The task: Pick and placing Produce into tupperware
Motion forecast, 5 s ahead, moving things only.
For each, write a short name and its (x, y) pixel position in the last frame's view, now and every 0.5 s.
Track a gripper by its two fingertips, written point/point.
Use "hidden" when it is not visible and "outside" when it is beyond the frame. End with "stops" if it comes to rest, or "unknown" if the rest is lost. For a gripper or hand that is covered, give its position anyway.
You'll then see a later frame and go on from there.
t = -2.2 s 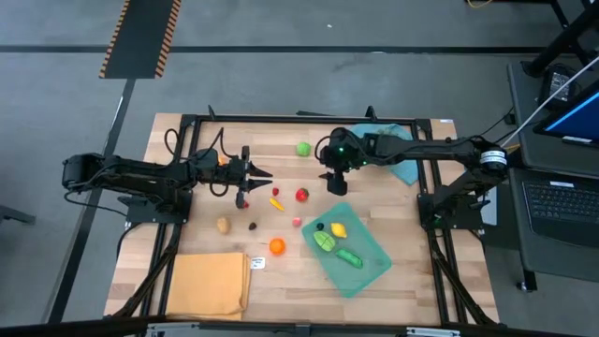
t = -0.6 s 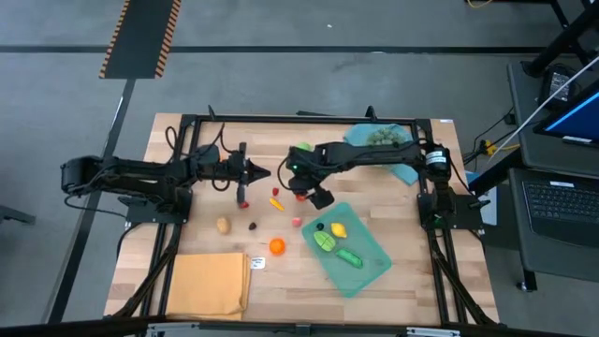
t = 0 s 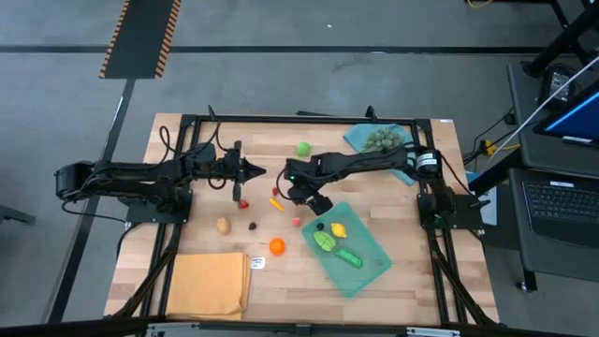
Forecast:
red tomato: hidden hidden hidden hidden hidden hidden (315, 176) (336, 191) (353, 207) (358, 220) (358, 227)
robot's right gripper: (307, 204)/(296, 188) (307, 204)/(297, 189) (306, 202)/(298, 191) (304, 198)/(299, 190) (302, 196)/(298, 187) (301, 180)/(299, 170) (315, 175)/(315, 164) (338, 185)/(338, 174) (354, 215)/(350, 205) (361, 227)/(356, 216) (362, 234)/(357, 223)

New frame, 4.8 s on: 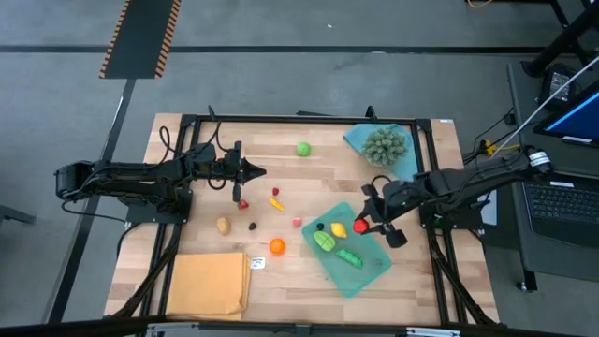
red tomato: (360, 226) (356, 229) hidden hidden hidden hidden hidden hidden hidden (354, 236) (354, 236)
robot's right gripper: (362, 234)/(356, 223) (357, 236)/(352, 226) (358, 235)/(353, 225) (357, 237)/(352, 227) (355, 238)/(350, 229) (356, 241)/(351, 231) (356, 242)/(351, 230) (353, 242)/(346, 229) (340, 238)/(335, 223) (329, 232)/(324, 216) (321, 205)/(320, 188)

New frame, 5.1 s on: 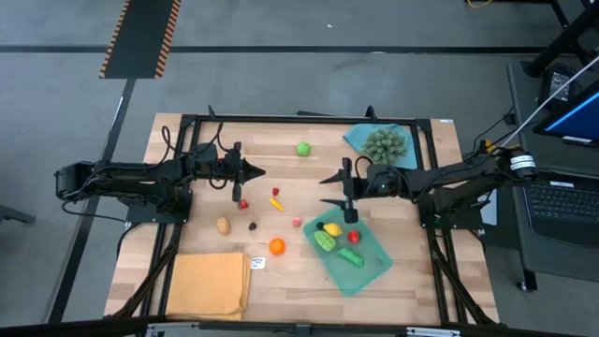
robot's left gripper: (266, 172)/(266, 173) (263, 162)/(264, 164) (262, 181)/(261, 188) (250, 184)/(250, 196) (245, 191)/(245, 205) (240, 194)/(240, 207) (242, 198)/(243, 210) (242, 200)/(242, 212) stops

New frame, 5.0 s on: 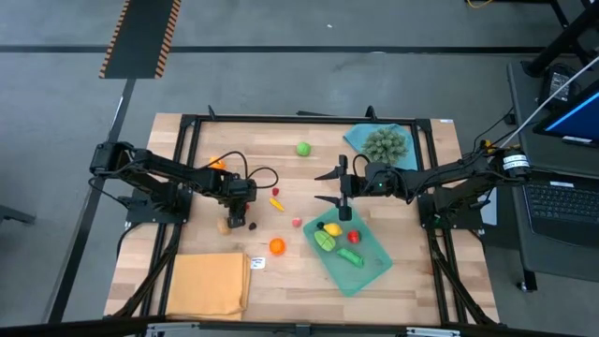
red strawberry: (243, 204) (250, 204) (268, 195) (286, 184) (293, 185) (298, 195) (306, 207) (315, 216) (321, 224) (331, 232) (336, 241)
robot's left gripper: (244, 203)/(245, 210) (248, 203)/(249, 210) (270, 194)/(269, 201) (292, 182)/(291, 190) (300, 181)/(297, 189) (301, 191)/(298, 200) (317, 207)/(313, 215) (322, 214)/(318, 222) (324, 222)/(321, 230) (337, 231)/(333, 239) (338, 240)/(334, 247)
robot's right gripper: (315, 196)/(315, 180) (315, 196)/(315, 180) (315, 196)/(315, 180) (316, 195)/(316, 179) (337, 199)/(335, 182) (352, 203)/(351, 185) (355, 204)/(353, 187) (355, 205)/(353, 189) stops

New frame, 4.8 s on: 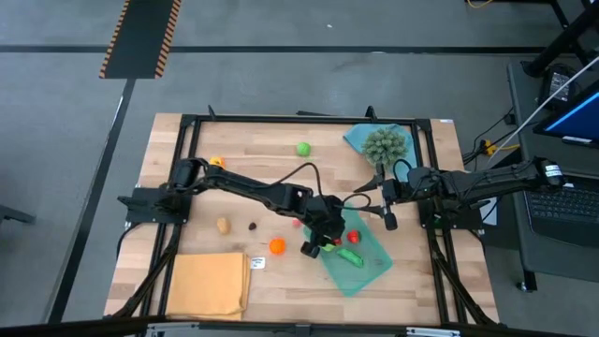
robot's left gripper: (339, 236)/(335, 244) (338, 242)/(335, 249) (336, 243)/(333, 251) (335, 240)/(331, 248) (338, 233)/(333, 245) (332, 224)/(327, 237) (307, 215)/(303, 228) (279, 191)/(279, 203) (269, 181)/(272, 192) (241, 168)/(248, 177) (215, 160)/(224, 167)
robot's right gripper: (357, 209)/(354, 193) (357, 209)/(354, 193) (357, 209)/(354, 193) (357, 209)/(354, 193) (357, 210)/(355, 194) (357, 210)/(354, 194) (353, 209)/(350, 193) (342, 207)/(340, 191) (339, 197)/(339, 181) (338, 188)/(339, 172) (338, 185)/(339, 169)

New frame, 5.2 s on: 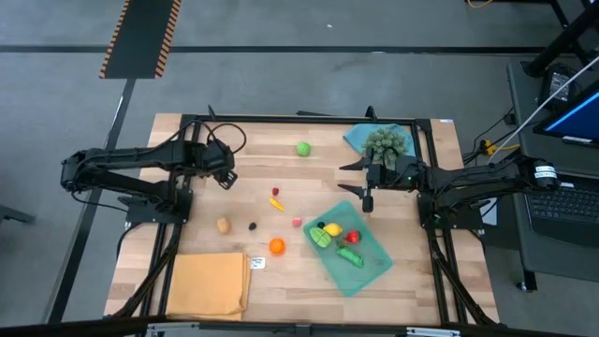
robot's left gripper: (216, 161)/(225, 168) (214, 159)/(224, 167) (208, 154)/(225, 164) (206, 150)/(224, 155) (210, 154)/(226, 162) (207, 159)/(223, 167) (209, 162)/(225, 169) (211, 163)/(226, 170) (211, 163)/(225, 169) (212, 163)/(224, 169) (217, 165)/(227, 172)

